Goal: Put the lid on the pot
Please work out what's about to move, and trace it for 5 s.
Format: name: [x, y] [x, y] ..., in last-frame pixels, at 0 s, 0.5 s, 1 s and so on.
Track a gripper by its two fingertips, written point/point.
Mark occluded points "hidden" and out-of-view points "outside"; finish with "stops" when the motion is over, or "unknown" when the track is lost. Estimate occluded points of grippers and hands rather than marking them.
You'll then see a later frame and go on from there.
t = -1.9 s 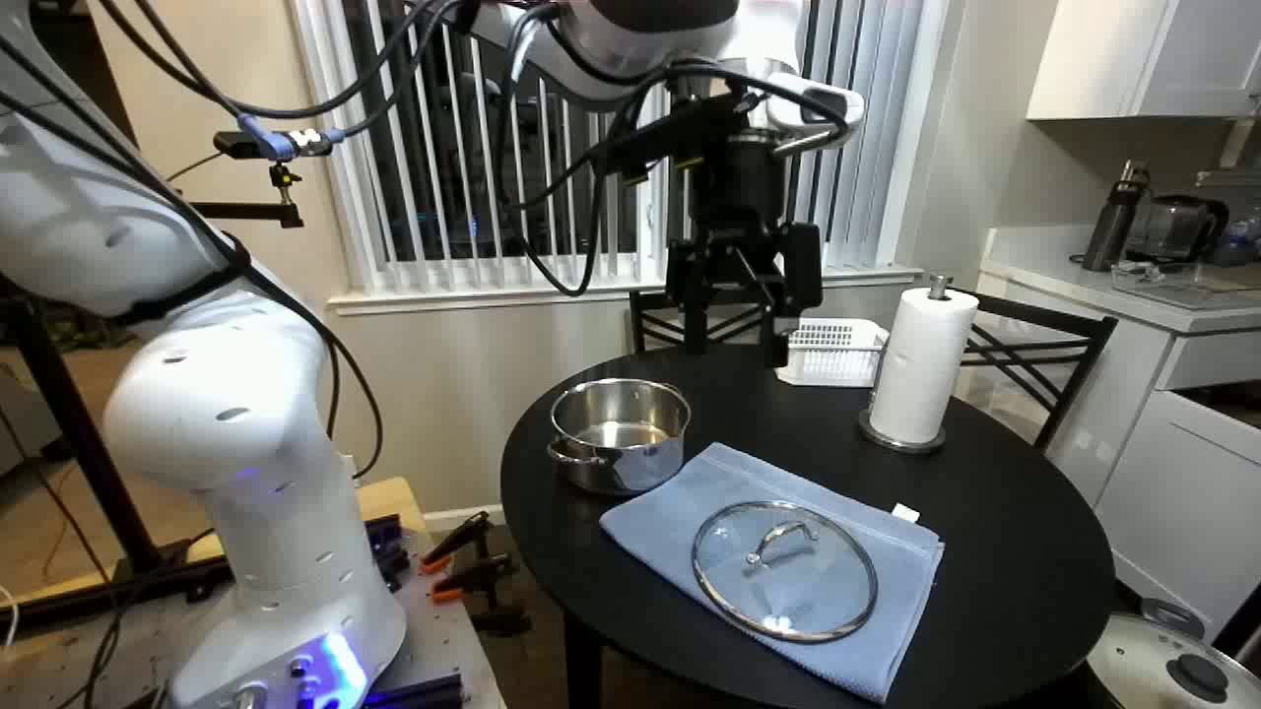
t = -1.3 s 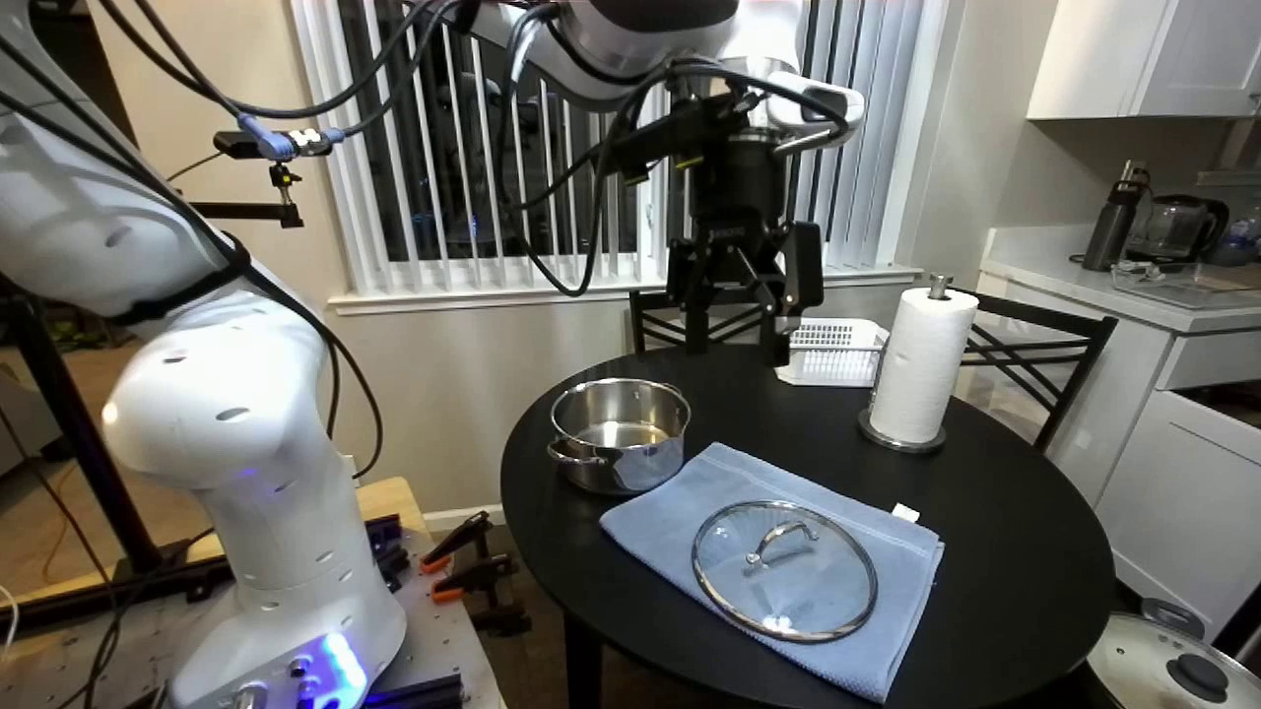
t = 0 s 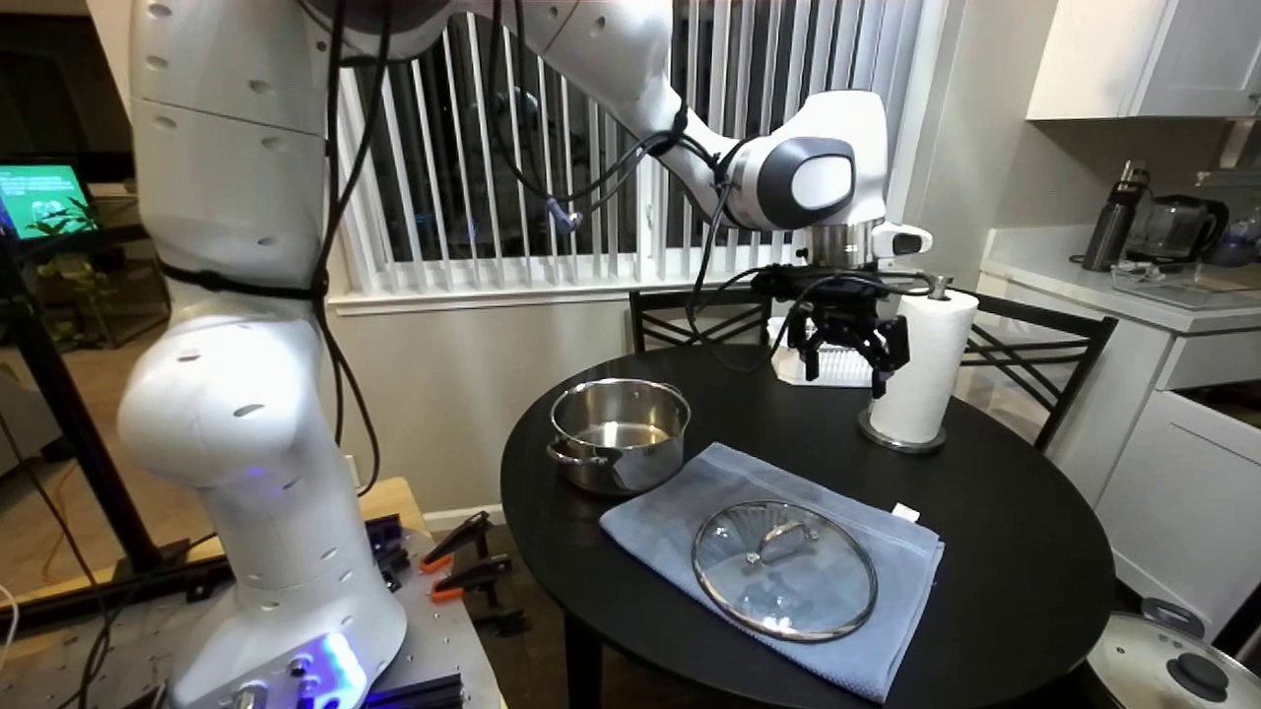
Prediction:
gripper: [877, 396]/[816, 381] [877, 396]/[817, 380] [825, 406]/[789, 369] [803, 451]/[777, 409] [822, 486]/[795, 445] [799, 526]/[774, 484] [800, 535]/[776, 494] [801, 527]/[774, 486] [797, 571]/[771, 522] [808, 572]/[777, 526] [802, 558]/[769, 516]

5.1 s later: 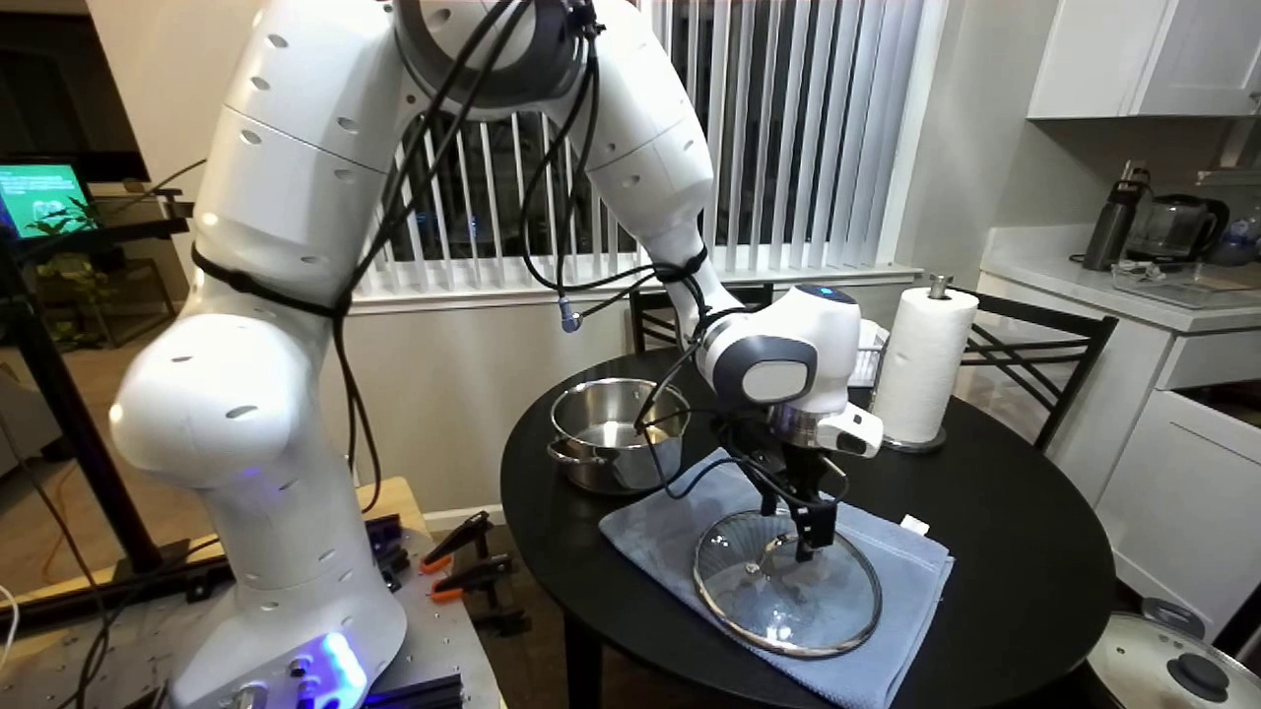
glass pot lid: [788, 581] [788, 581] [789, 576] [792, 568] [788, 518] [757, 432] [728, 364] [717, 364] [707, 364] [703, 371] [699, 375]
gripper: [800, 559]/[769, 517] [787, 560]/[771, 537] [783, 556]/[777, 548] [786, 545]/[779, 537] [788, 491]/[779, 485] [750, 405]/[741, 402] [734, 326]/[724, 326] [754, 331]/[745, 331] [715, 339]/[706, 339] [702, 348]/[693, 348] [702, 351]/[694, 352]

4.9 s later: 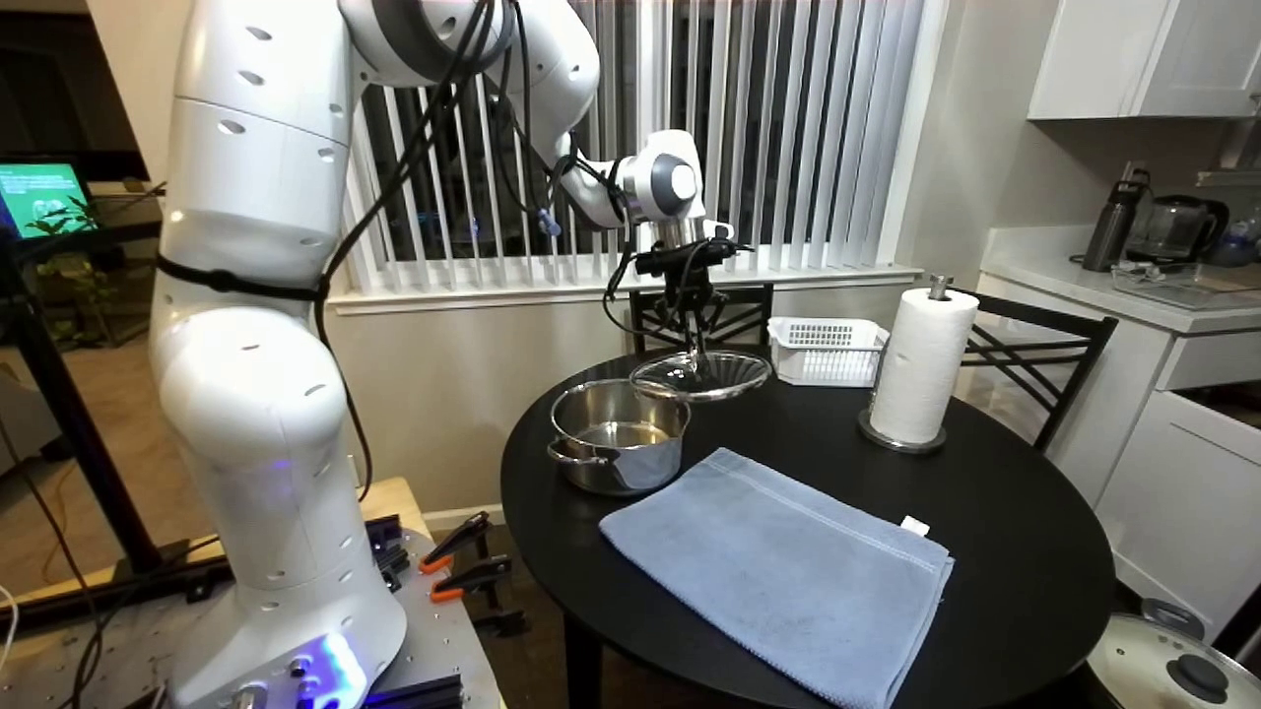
glass pot lid: [699, 374] [698, 377] [672, 382] [657, 376] [642, 370] [636, 375] [632, 388] [628, 397] [625, 398] [623, 402] [617, 405]
gripper: [702, 351]/[694, 352] [700, 355]/[691, 356] [673, 361]/[664, 362] [654, 368]/[646, 369] [642, 349]/[634, 351] [640, 354]/[632, 355] [647, 372]/[638, 372] [635, 377]/[626, 377] [632, 378]/[623, 378] [627, 385]/[618, 384] [620, 389]/[612, 388]

